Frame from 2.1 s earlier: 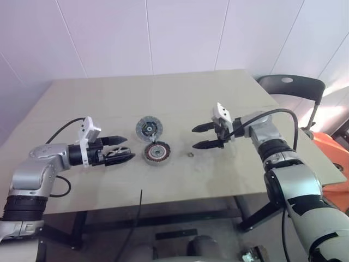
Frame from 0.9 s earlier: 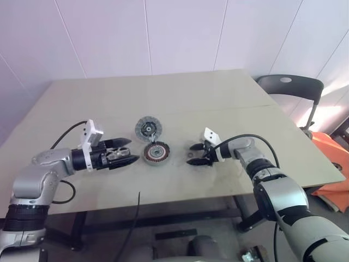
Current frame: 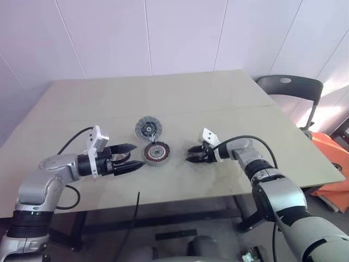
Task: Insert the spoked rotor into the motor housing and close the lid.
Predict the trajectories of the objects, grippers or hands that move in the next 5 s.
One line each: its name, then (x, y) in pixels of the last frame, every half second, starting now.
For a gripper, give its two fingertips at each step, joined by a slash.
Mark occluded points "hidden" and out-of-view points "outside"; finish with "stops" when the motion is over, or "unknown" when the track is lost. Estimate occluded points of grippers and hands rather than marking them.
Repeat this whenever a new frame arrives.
small metal ring: (190, 155) (190, 155) (189, 155) hidden hidden hidden hidden hidden hidden hidden (157, 152)
left gripper: (137, 147)/(145, 163) (138, 147)/(146, 163) (135, 154)/(143, 171) (132, 156)/(140, 172) (131, 154)/(139, 170) (130, 153)/(139, 169) (130, 155)/(140, 171) stops
right gripper: (188, 151)/(185, 159) (187, 152)/(185, 158) (185, 153)/(184, 158) (172, 148)/(171, 154) (159, 145)/(157, 151) (151, 143)/(150, 149) (151, 145)/(151, 151) (152, 146)/(152, 152) (153, 145)/(152, 153) (154, 144)/(153, 154) (153, 141)/(152, 152)

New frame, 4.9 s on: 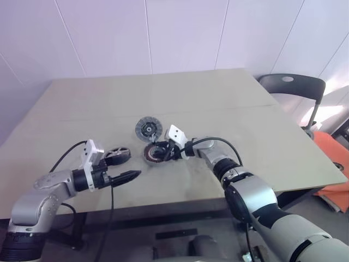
spoked rotor: (117, 156) (117, 156) (117, 156) (117, 156) (117, 156) (117, 156) (117, 156) (120, 157) (124, 155) stops
left gripper: (131, 157)/(142, 171) (131, 158)/(141, 173) (127, 159)/(138, 173) (117, 162)/(125, 171) (109, 162)/(112, 164) (110, 147)/(111, 151) (111, 147)/(112, 150) (113, 148)/(115, 152) (116, 148)/(118, 152) (121, 146)/(122, 151) (126, 145)/(127, 150)
right gripper: (154, 144)/(153, 155) (149, 129)/(147, 138) (149, 139)/(148, 143) (151, 143)/(150, 145) (153, 145)/(153, 147) (154, 145)/(154, 148) (168, 145)/(168, 147) (168, 143)/(168, 146) (168, 144)/(168, 146) (168, 145)/(168, 148) (167, 147)/(167, 149)

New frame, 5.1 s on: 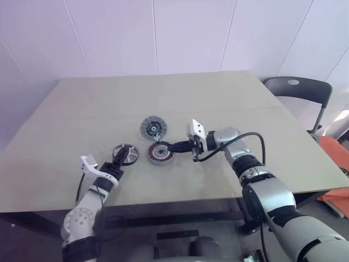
spoked rotor: (126, 154) (123, 155) (123, 154) (123, 154) (123, 153) (125, 153) (132, 151) (145, 142) (154, 143) (155, 145) (157, 147)
left gripper: (127, 145)/(128, 150) (122, 149)/(123, 153) (121, 151)/(121, 156) (120, 153)/(121, 158) (121, 153)/(121, 158) (122, 154)/(122, 158) (127, 152)/(126, 156) (140, 143)/(139, 147) (149, 144)/(149, 148) (151, 145)/(150, 149) (151, 146)/(151, 151)
right gripper: (167, 147)/(167, 150) (168, 148)/(168, 150) (168, 148)/(168, 151) (168, 148)/(168, 151) (168, 148)/(168, 150) (169, 148)/(169, 150) (170, 146)/(170, 148) (176, 139)/(176, 141) (180, 139)/(180, 141) stops

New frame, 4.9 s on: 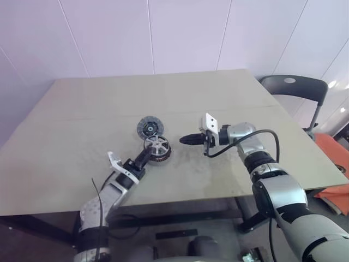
left gripper: (152, 146)/(151, 150) (151, 149)/(152, 154) (147, 151)/(148, 156) (132, 155)/(135, 160) (122, 153)/(127, 162) (125, 163)/(129, 174) (126, 163)/(130, 173) (124, 159)/(128, 168) stops
right gripper: (179, 139)/(179, 141) (179, 140)/(179, 142) (179, 141)/(179, 143) (174, 142)/(174, 144) (168, 143)/(168, 145) (156, 142)/(156, 145) (150, 140)/(150, 143) (150, 141)/(150, 143) (152, 145)/(152, 148) (151, 145)/(151, 147) (149, 143)/(149, 145)

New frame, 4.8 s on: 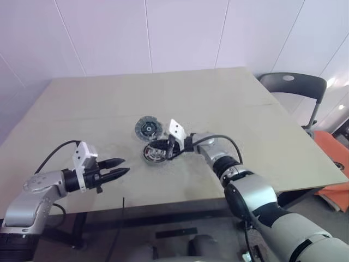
round grey motor lid: (149, 129) (149, 129) (149, 129) (149, 129) (149, 129) (149, 129) (149, 129) (149, 129) (148, 129) (148, 129) (156, 133)
left gripper: (125, 160)/(130, 169) (125, 160)/(130, 169) (127, 158)/(131, 167) (128, 157)/(133, 165) (132, 159)/(137, 167) (133, 162)/(138, 170) (133, 163)/(138, 171) (133, 165)/(139, 173) stops
right gripper: (149, 143)/(149, 145) (149, 142)/(149, 145) (158, 143)/(158, 145) (167, 144)/(167, 146) (171, 146)/(173, 148) (168, 147)/(170, 149) (162, 149)/(164, 151) (161, 153)/(164, 155) (163, 154)/(166, 157) (163, 155)/(167, 158) (166, 154)/(170, 157)

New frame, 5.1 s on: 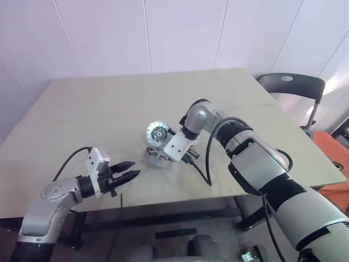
spoked rotor: (160, 154) hidden (159, 164) (160, 164) (161, 164) (161, 164) (160, 164) (160, 164) (160, 164) (162, 161) (164, 156)
round motor housing: (159, 156) (170, 151) (159, 165) (160, 165) (161, 165) (160, 165) (160, 165) (160, 165) (160, 165) (161, 162) (163, 158)
round grey motor lid: (159, 134) (168, 136) (154, 141) (156, 139) (157, 138) (157, 138) (157, 138) (157, 138) (157, 138) (159, 136) (163, 132)
right gripper: (166, 153)/(171, 156) (174, 150)/(179, 153) (167, 151)/(174, 156) (169, 152)/(175, 156) (173, 158)/(177, 160) (170, 160)/(173, 163) (166, 163)/(170, 165) (165, 163)/(169, 166) (169, 163)/(173, 166) (171, 164)/(174, 166) (173, 160)/(177, 162)

